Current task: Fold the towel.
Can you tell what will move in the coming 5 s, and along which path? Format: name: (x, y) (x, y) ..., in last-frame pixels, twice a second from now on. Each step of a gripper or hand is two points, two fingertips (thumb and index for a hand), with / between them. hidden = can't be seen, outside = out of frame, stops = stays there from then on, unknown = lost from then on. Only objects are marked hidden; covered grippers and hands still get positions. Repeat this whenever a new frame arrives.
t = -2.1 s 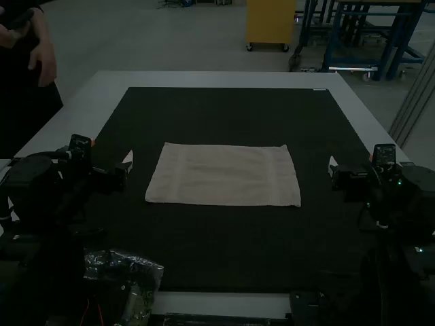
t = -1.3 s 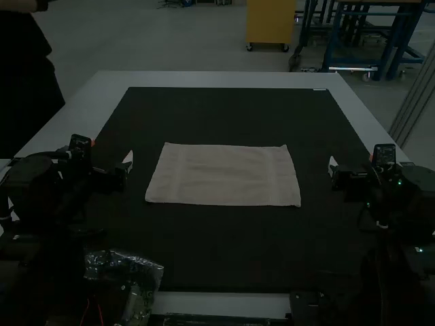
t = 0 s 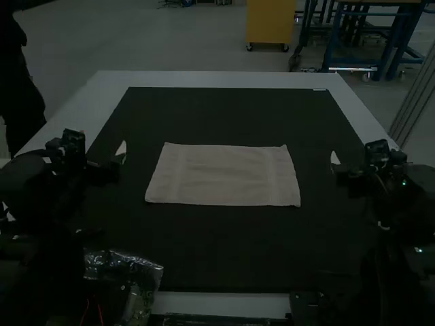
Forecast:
hand on the left: outside outside (30, 34)/(29, 42) (66, 30)/(64, 36) (105, 17)/(103, 21) (138, 4)/(135, 7) outside outside outside outside outside
robot's left gripper: (83, 136)/(123, 145) (54, 101)/(101, 107) (87, 106)/(120, 104) (114, 151)/(142, 151) (125, 158)/(150, 158) (138, 157)/(161, 157) (143, 152)/(165, 153) (148, 153)/(170, 155) (160, 154)/(160, 154) (159, 151)/(159, 151) (154, 146)/(154, 146)
robot's right gripper: (336, 157)/(377, 145) (366, 116)/(419, 103) (356, 78)/(399, 74) (330, 143)/(363, 141) (305, 157)/(334, 155) (283, 158)/(308, 155) (278, 156)/(302, 153) (275, 156)/(298, 154) (286, 155)/(289, 155) (289, 153)/(289, 153) (293, 142)/(293, 142)

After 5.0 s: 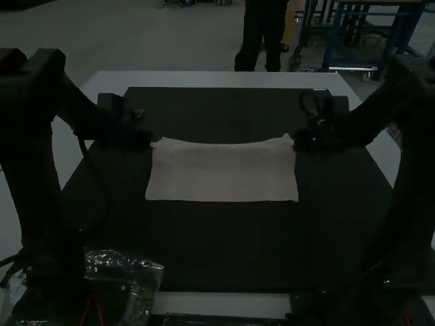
beige towel: (222, 171) (222, 176) (223, 182) (223, 187) (224, 190) (224, 190) (224, 190) (244, 186) (239, 185) (226, 185) (215, 185)
hand on the right: outside (261, 31)/(262, 37) (228, 42)/(230, 48) (174, 46)/(177, 52) (146, 57)/(150, 62) (103, 67)/(107, 72) (83, 81)/(88, 87) (35, 94)/(42, 101) (36, 100)/(43, 105) (51, 103)/(58, 107) (60, 105)/(68, 109)
robot's left gripper: (154, 146)/(154, 146) (151, 155)/(151, 155) (146, 158)/(146, 158) (143, 173)/(143, 173) (119, 166)/(145, 169) (117, 158)/(143, 159) (118, 157)/(144, 157) (119, 155)/(145, 155) (121, 150)/(147, 151) (121, 148)/(147, 150) (125, 146)/(151, 148)
robot's right gripper: (293, 142)/(293, 142) (295, 151)/(295, 151) (301, 165)/(301, 165) (303, 187)/(303, 187) (294, 182)/(317, 182) (284, 183)/(307, 182) (284, 187)/(297, 186) (312, 179)/(312, 179) (287, 170)/(287, 170) (234, 164)/(234, 164) (206, 171)/(206, 171)

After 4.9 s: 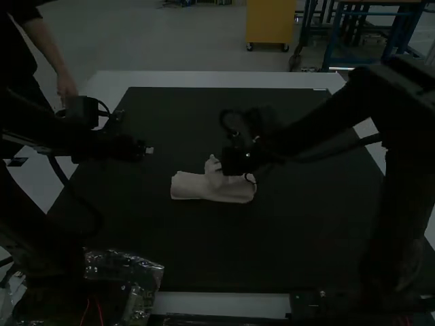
hand on the right: (63, 105)/(70, 109) (49, 102)/(58, 108) (35, 99)/(46, 107) (20, 99)/(32, 106) (20, 102)/(32, 109) outside outside outside outside outside outside
robot's left gripper: (125, 147)/(151, 149) (126, 145)/(152, 147) (126, 144)/(152, 145) (126, 143)/(152, 144) (127, 143)/(152, 144) (127, 143)/(152, 143) (131, 129)/(157, 128) (139, 80)/(167, 81) (79, 52)/(118, 54) (36, 68)/(84, 70) (64, 95)/(110, 102)
robot's right gripper: (211, 170)/(211, 170) (190, 174)/(195, 174) (167, 166)/(183, 164) (189, 161)/(189, 161) (197, 172)/(197, 172) (196, 187)/(196, 187) (213, 146)/(213, 146) (256, 46)/(275, 50) (372, 13)/(407, 4) (423, 14)/outside (367, 98)/(416, 97)

